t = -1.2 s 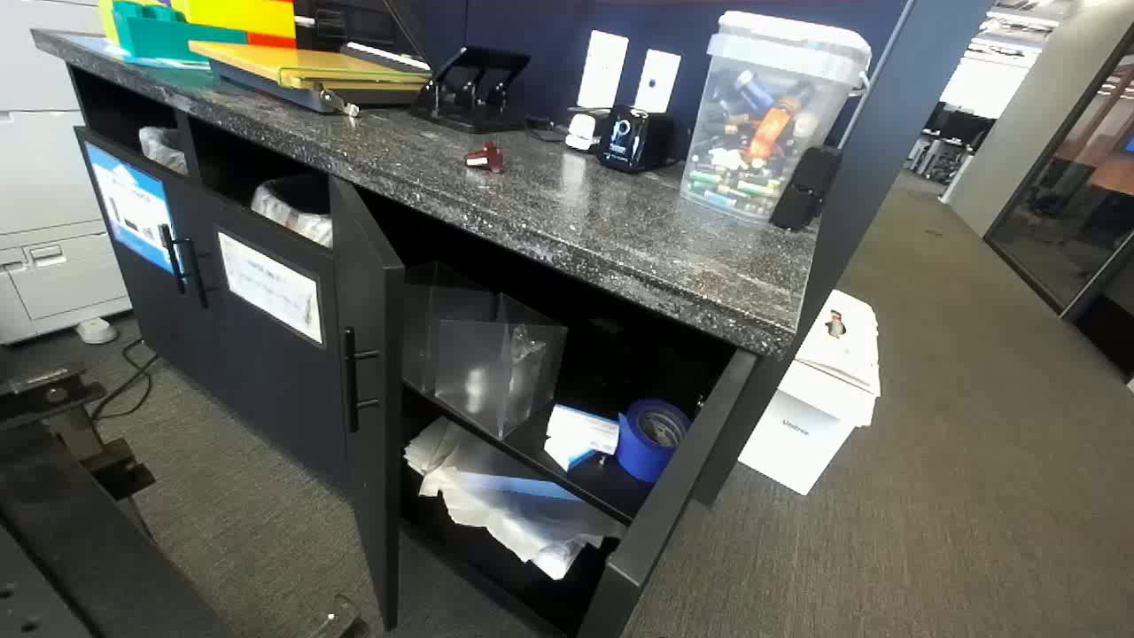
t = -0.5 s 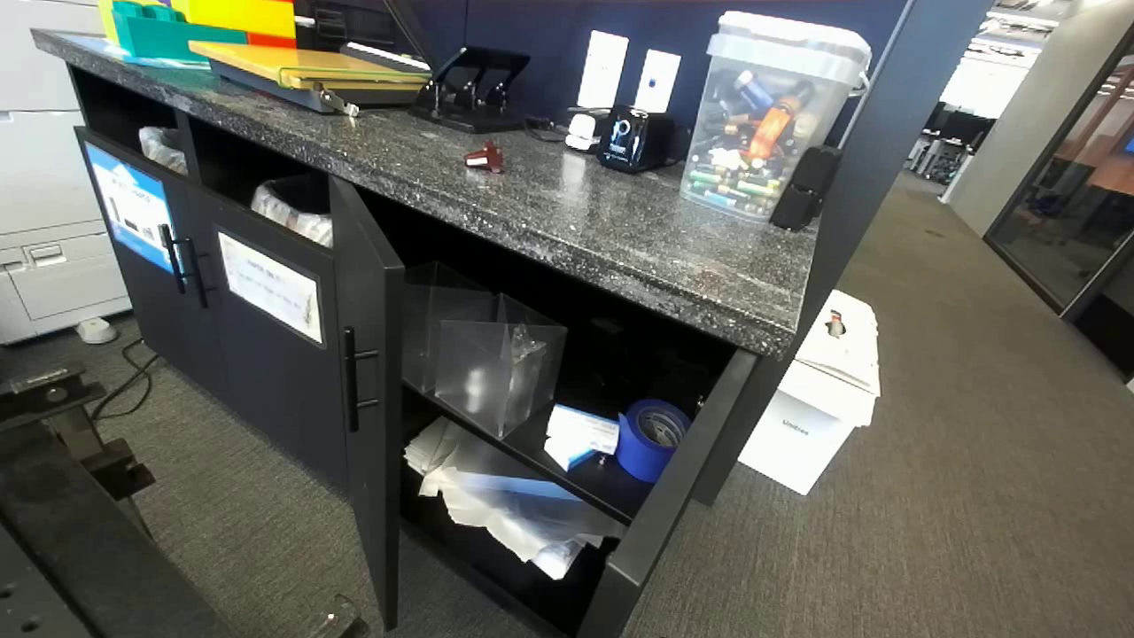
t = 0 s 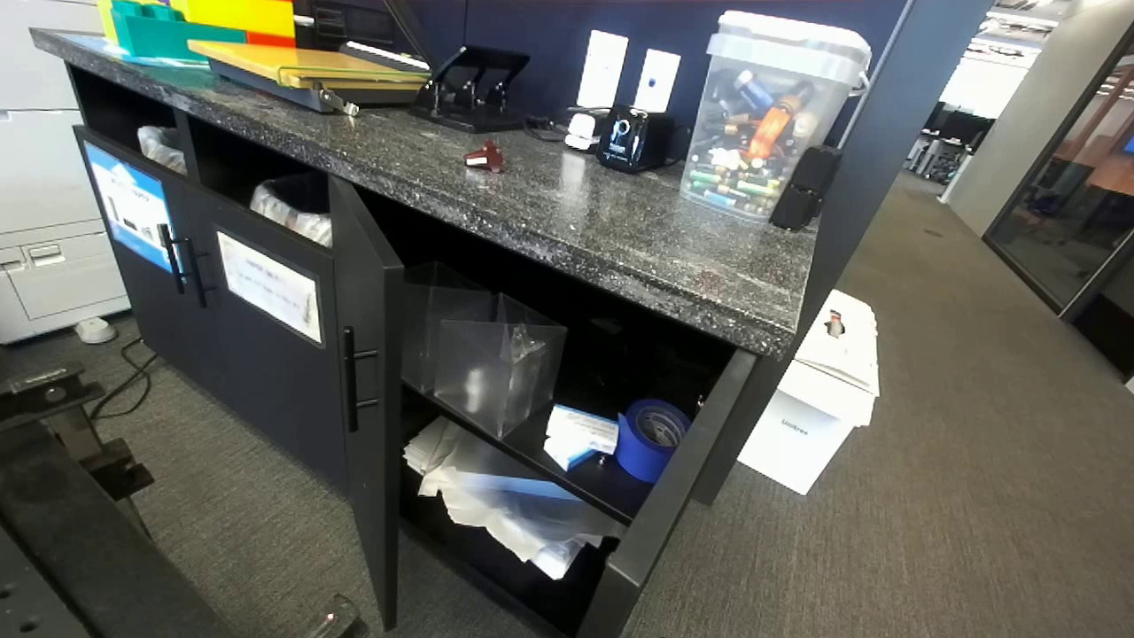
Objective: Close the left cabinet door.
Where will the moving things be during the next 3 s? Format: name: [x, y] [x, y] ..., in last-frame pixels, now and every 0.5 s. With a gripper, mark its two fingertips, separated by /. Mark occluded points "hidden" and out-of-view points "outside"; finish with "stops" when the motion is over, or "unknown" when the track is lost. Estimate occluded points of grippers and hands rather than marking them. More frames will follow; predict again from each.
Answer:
black cabinet door with handle: [369, 399] [370, 398] [371, 398] [375, 396] [405, 377] [413, 370] [413, 370]
gripper: outside [300, 135]/[285, 106] [315, 237]/[307, 209] [354, 262]/[343, 236] [388, 268]/[372, 245] [384, 279]/[364, 258] [330, 233]/[287, 219]

